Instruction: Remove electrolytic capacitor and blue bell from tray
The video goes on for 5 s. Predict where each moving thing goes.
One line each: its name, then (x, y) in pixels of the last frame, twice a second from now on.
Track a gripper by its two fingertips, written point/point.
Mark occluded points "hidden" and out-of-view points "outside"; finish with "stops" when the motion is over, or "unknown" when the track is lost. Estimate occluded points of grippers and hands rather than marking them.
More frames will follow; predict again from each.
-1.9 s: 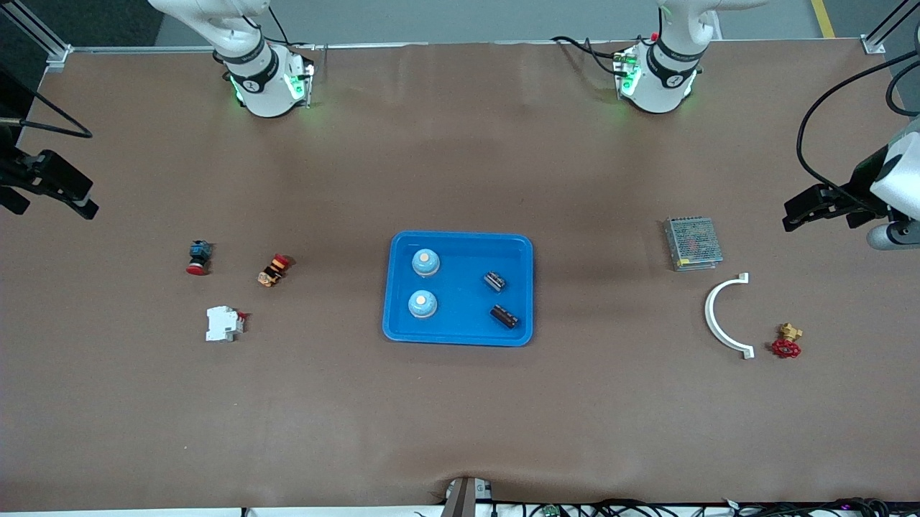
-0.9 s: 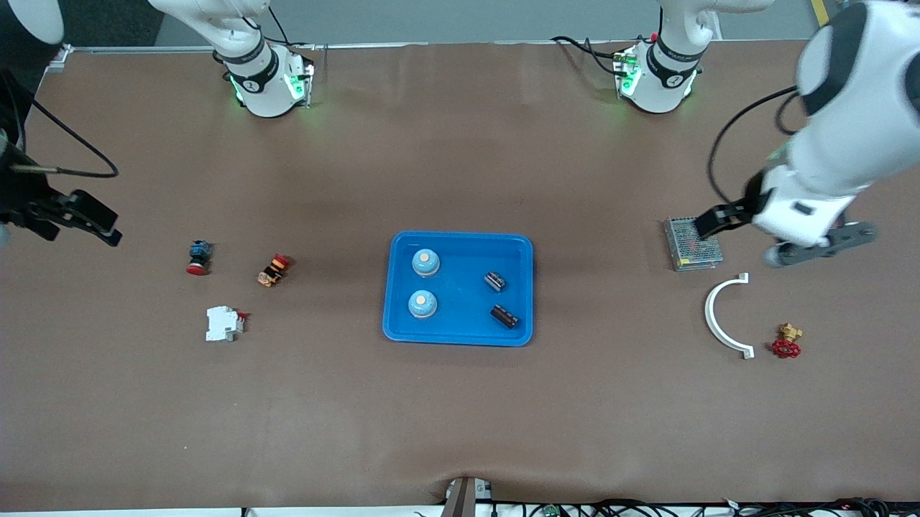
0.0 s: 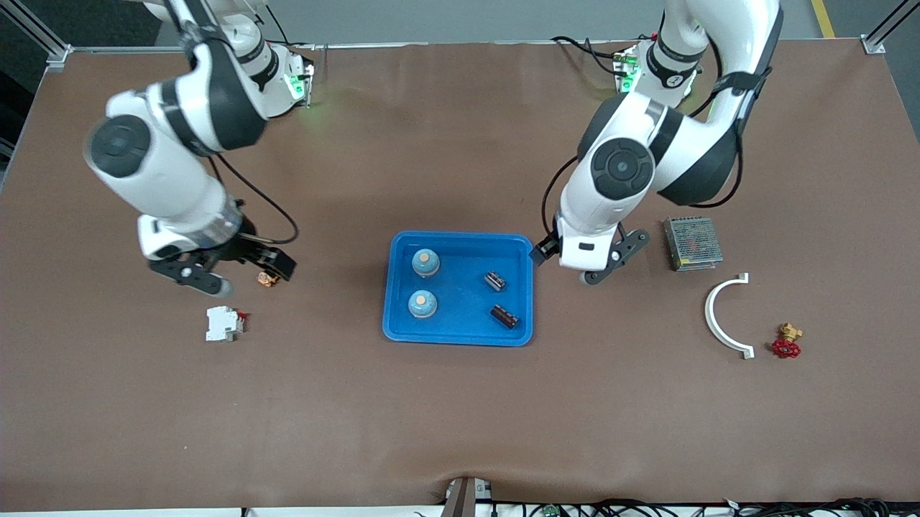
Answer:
blue bell: (423, 303) (423, 303) (423, 303) (423, 303) (423, 303) (423, 303) (412, 308) (394, 316) (377, 323) (340, 332) (300, 337)
black capacitor with grey stripe: (494, 281) (494, 281) (494, 281) hidden hidden hidden hidden hidden (517, 289) (591, 294) (705, 297)
robot's left gripper: (544, 256)/(578, 229) (522, 282)/(545, 248) (496, 280)/(519, 249) (491, 285)/(513, 255) (491, 288)/(512, 258) (488, 287)/(509, 258) (489, 287)/(509, 259) (494, 281)/(502, 271) (500, 283)/(508, 272) (583, 286)/(594, 275) (707, 292)/(722, 285)
robot's right gripper: (248, 260)/(289, 276) (328, 273)/(364, 291) (366, 282)/(400, 301) (386, 292)/(418, 311) (400, 297)/(431, 315) (405, 295)/(436, 313) (411, 300)/(432, 312) (407, 300)/(430, 312) (374, 317)/(401, 324) (326, 332)/(354, 334) (279, 339)/(307, 338)

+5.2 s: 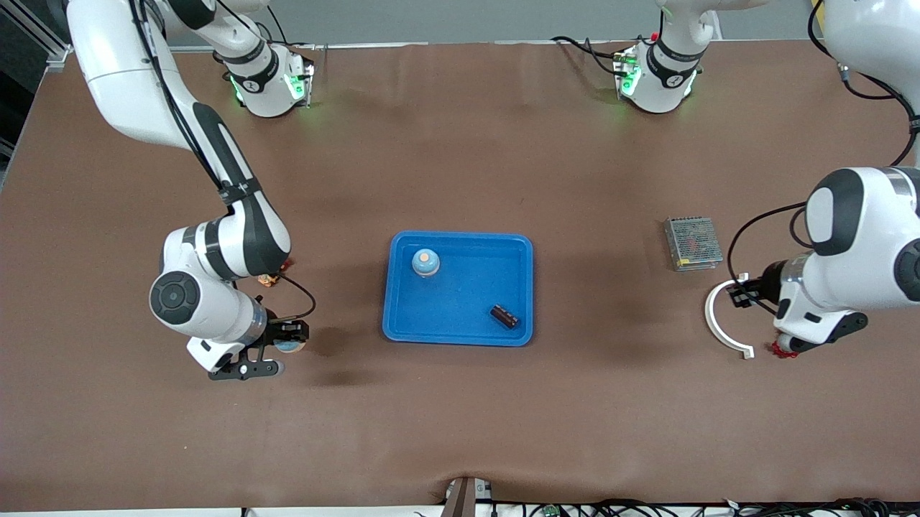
blue bell: (289, 337) (276, 333) (278, 326) (246, 334) (214, 341) (188, 348) (178, 356) stops
black capacitor with grey stripe: (742, 296) (769, 303) (765, 307) (757, 312) (750, 316) (742, 320) hidden hidden (742, 320) stops
robot's left gripper: (733, 293)/(748, 287) (760, 300)/(775, 298) (757, 303)/(771, 302) (753, 312)/(767, 311) (746, 316)/(760, 315) (742, 319)/(778, 317) (713, 323)/(754, 310) (636, 333)/(669, 307) (580, 342)/(601, 306) (530, 336)/(545, 300) (509, 331)/(524, 297)
robot's right gripper: (275, 341)/(302, 338) (261, 337)/(287, 333) (266, 331)/(291, 327) (241, 338)/(265, 332) (193, 351)/(219, 342) (175, 355)/(200, 344) (164, 364)/(188, 352) (164, 366)/(188, 353) (154, 370)/(189, 352) (157, 370)/(193, 354) (191, 356)/(228, 351)

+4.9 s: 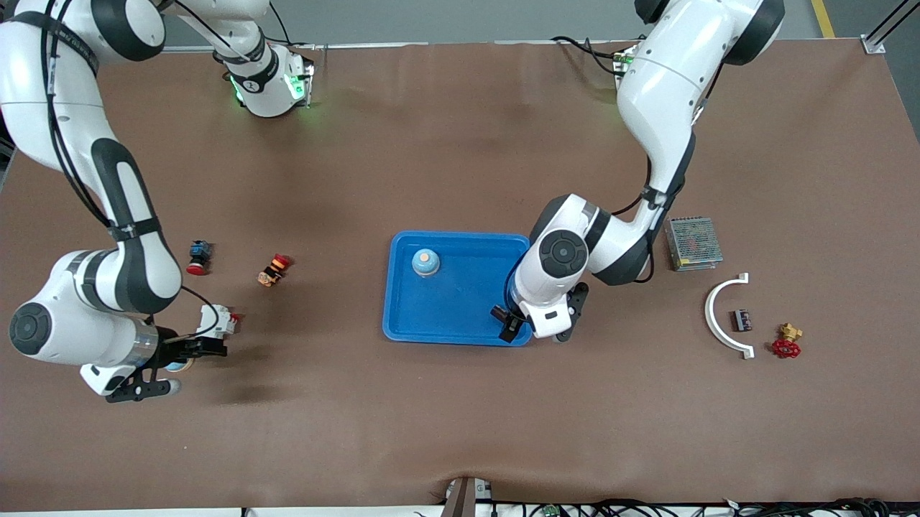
dark brown capacitor: (505, 316) (505, 316) (505, 316) (505, 316) (505, 319) (506, 320) (533, 310) (623, 308) (679, 309) (695, 324) (682, 327)
robot's left gripper: (509, 331)/(525, 296) (506, 334)/(522, 301) (502, 331)/(517, 299) (502, 332)/(518, 301) (506, 324)/(511, 314) (507, 326)/(513, 315) (538, 308)/(548, 299) (630, 309)/(643, 303) (683, 308)/(697, 305) (698, 326)/(711, 324) (683, 329)/(695, 327)
robot's right gripper: (187, 358)/(224, 352) (234, 333)/(273, 337) (313, 295)/(351, 307) (370, 267)/(407, 281) (399, 250)/(435, 263) (401, 245)/(436, 257) (403, 251)/(437, 262) (403, 256)/(437, 267) (408, 255)/(441, 266) stops

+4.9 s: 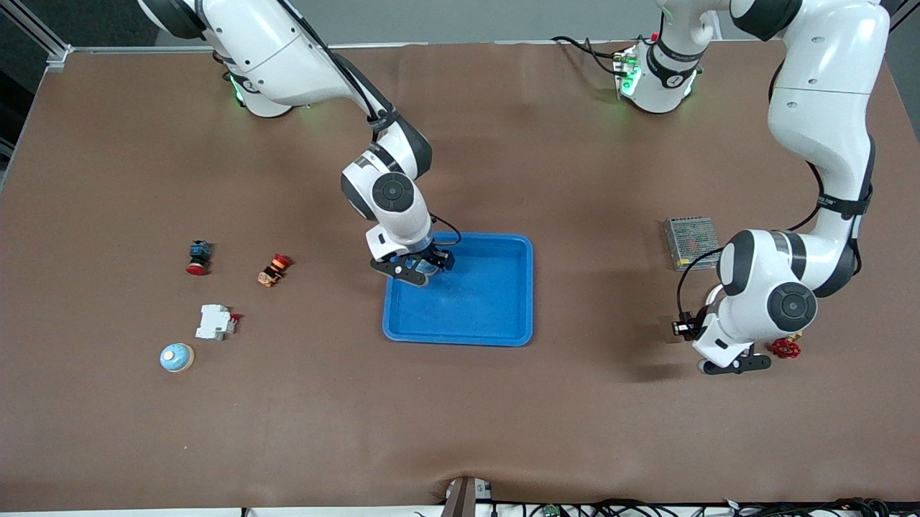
blue bell: (425, 261) (425, 267) (401, 278) (340, 293) (261, 299) (182, 305) (175, 311) (175, 316) (176, 320) stops
robot's left gripper: (684, 330)/(697, 328) (678, 326)/(690, 324) (675, 328)/(697, 325) (706, 323)/(747, 318) (775, 293)/(822, 289) (796, 258)/(847, 254) (796, 241)/(851, 237) (776, 232)/(833, 229) (781, 223)/(840, 221) (790, 218)/(850, 216) (800, 217)/(861, 214)
robot's right gripper: (410, 257)/(442, 268) (415, 261)/(438, 269) (405, 270)/(428, 278) (318, 294)/(347, 297) (214, 313)/(243, 308) (163, 311)/(190, 302) (160, 316)/(186, 305) (159, 324)/(184, 313) (163, 327)/(188, 316) stops

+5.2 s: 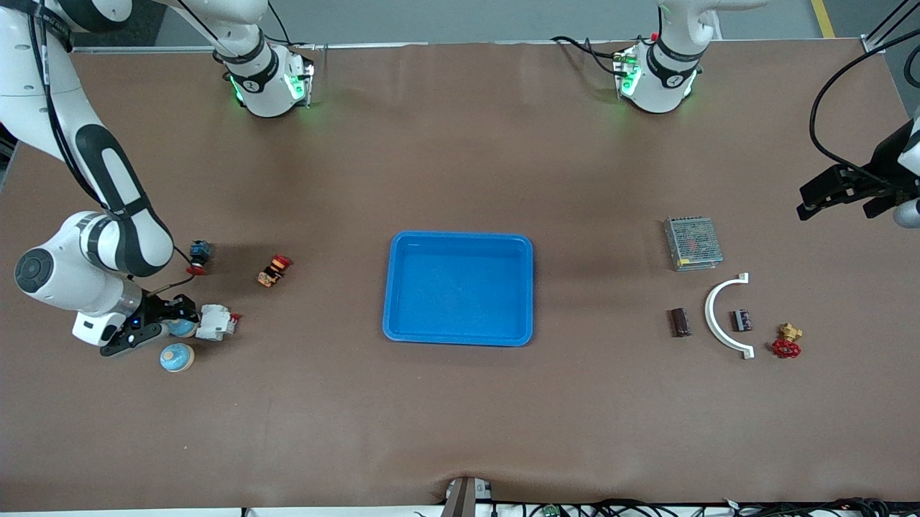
robot's right gripper: (170, 330)/(194, 319) (162, 332)/(198, 316) (155, 336)/(191, 320) (157, 333)/(197, 322) (166, 304)/(210, 297) (149, 273)/(202, 270) (107, 259)/(164, 261) (56, 231)/(116, 236) (29, 217)/(88, 224) (26, 211)/(84, 220) (29, 207)/(87, 216)

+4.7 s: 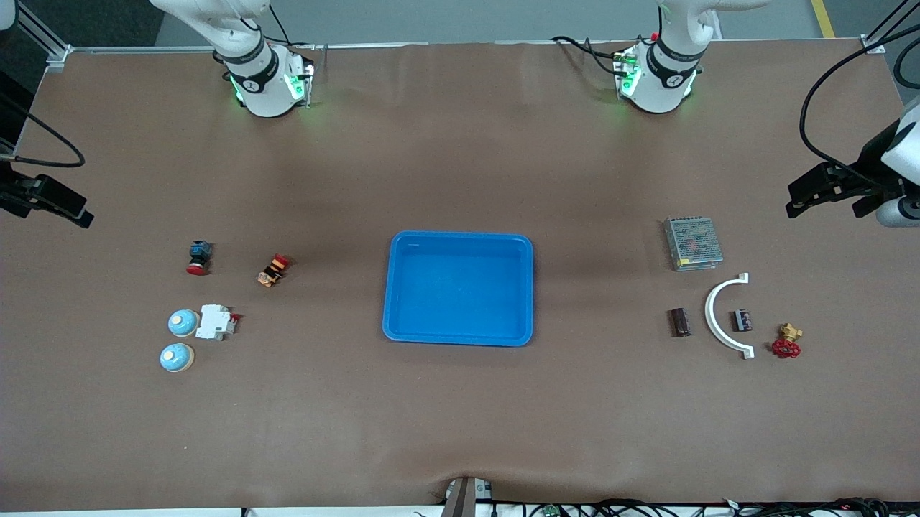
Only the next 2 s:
robot's right gripper: (31, 213)/(88, 223) (28, 206)/(86, 215) (18, 206)/(77, 216) outside/(55, 212) outside/(50, 209)

